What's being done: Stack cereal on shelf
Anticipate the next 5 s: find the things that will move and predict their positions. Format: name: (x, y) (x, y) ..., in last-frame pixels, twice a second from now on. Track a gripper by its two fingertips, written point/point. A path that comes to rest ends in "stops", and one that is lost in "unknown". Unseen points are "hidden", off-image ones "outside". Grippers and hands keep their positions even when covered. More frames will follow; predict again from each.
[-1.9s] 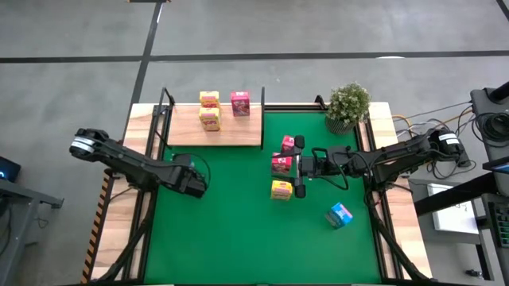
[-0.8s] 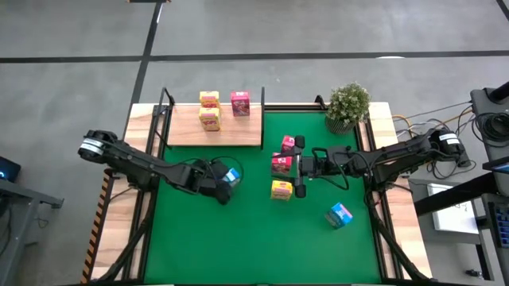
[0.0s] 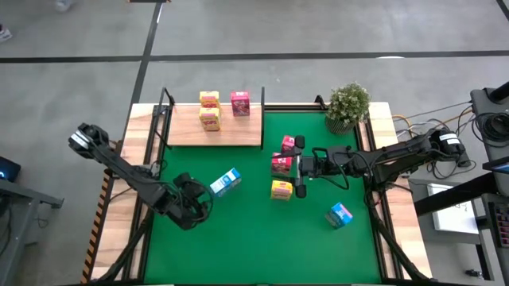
robot's left gripper: (207, 187)/(213, 198) (209, 184)/(217, 196) (214, 188)/(220, 197) (217, 190)/(221, 196) (213, 189)/(216, 196) (202, 185)/(206, 192) (206, 186)/(208, 193) (211, 180)/(214, 190) (214, 175)/(220, 186) (217, 172)/(227, 183) (219, 172)/(228, 183)

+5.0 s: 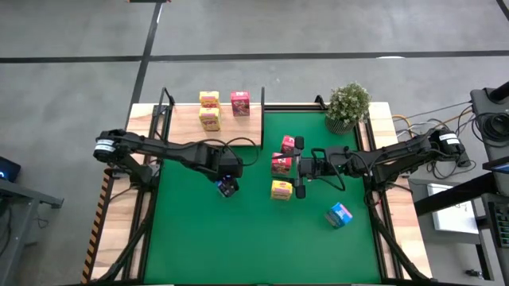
blue cereal box: (224, 181) (224, 180) (224, 179) (211, 163) hidden hidden hidden (183, 114) (187, 116) stops
robot's left gripper: (219, 172)/(228, 183) (221, 174)/(227, 182) (221, 174)/(226, 181) (206, 149)/(209, 158) (192, 130)/(193, 139) (177, 123)/(177, 130) (179, 111)/(179, 117) (179, 109)/(179, 115) (183, 109)/(183, 115) (183, 105)/(183, 115) (185, 103)/(189, 113)

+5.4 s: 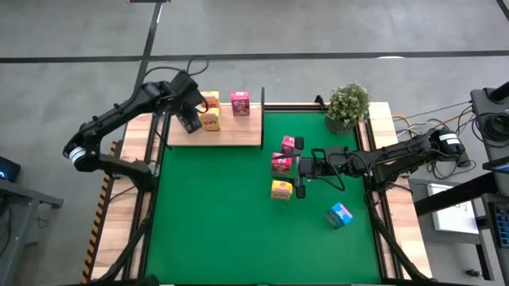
robot's left gripper: (192, 109)/(195, 113) (186, 100)/(186, 100) (187, 105)/(187, 105) (185, 100)/(185, 100) (185, 102)/(185, 102) (192, 127)/(192, 127) (186, 123)/(186, 123) (192, 125)/(192, 125) (190, 108)/(190, 108) (187, 110)/(187, 110) (182, 107)/(182, 107)

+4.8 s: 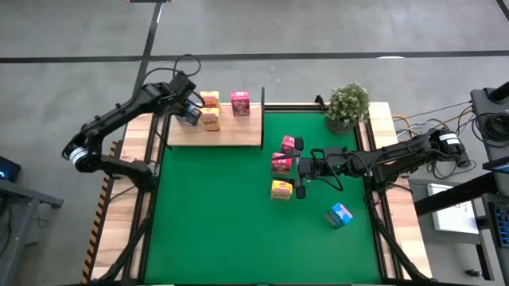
robot's left gripper: (182, 107)/(182, 107) (182, 108)/(182, 108) (181, 104)/(181, 104) (179, 103)/(179, 103) (182, 102)/(182, 102) (181, 103)/(181, 103) (181, 103)/(181, 103) (182, 101)/(182, 101) (181, 100)/(181, 100) (183, 98)/(183, 98) (187, 116)/(187, 116)

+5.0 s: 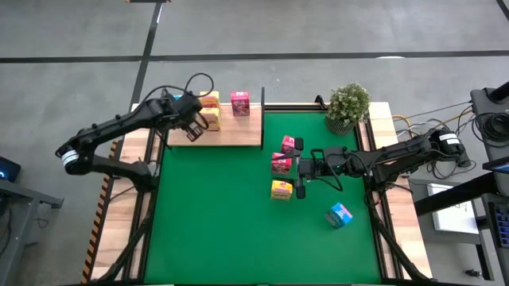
red cereal box: (289, 147) (289, 147) (289, 147) (289, 147) (289, 144) (289, 141) (283, 125) (261, 114) (243, 119) stops
robot's left gripper: (187, 116)/(187, 116) (209, 128)/(209, 128) (218, 152)/(218, 152) (219, 155)/(219, 155) (218, 155)/(218, 155) (217, 157)/(217, 157) (212, 159)/(212, 159) (208, 155)/(208, 155) stops
robot's right gripper: (272, 177)/(271, 160) (272, 176)/(272, 161) (290, 153)/(295, 142) (291, 150)/(294, 138) (292, 149)/(294, 139) (291, 146)/(293, 139) (293, 120)/(295, 113) (266, 115)/(267, 106) (244, 118)/(245, 110) stops

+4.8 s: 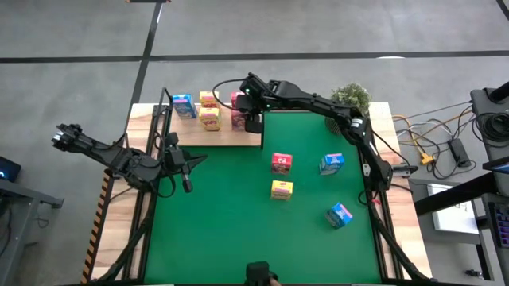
robot's right gripper: (242, 116)/(243, 108) (242, 115)/(242, 108) (243, 118)/(244, 110) (241, 117)/(241, 108) (242, 118)/(242, 109) (242, 118)/(242, 109) (242, 119)/(242, 108) (242, 116)/(242, 106) (243, 126)/(244, 114) (264, 162)/(264, 151) (280, 166)/(281, 155)

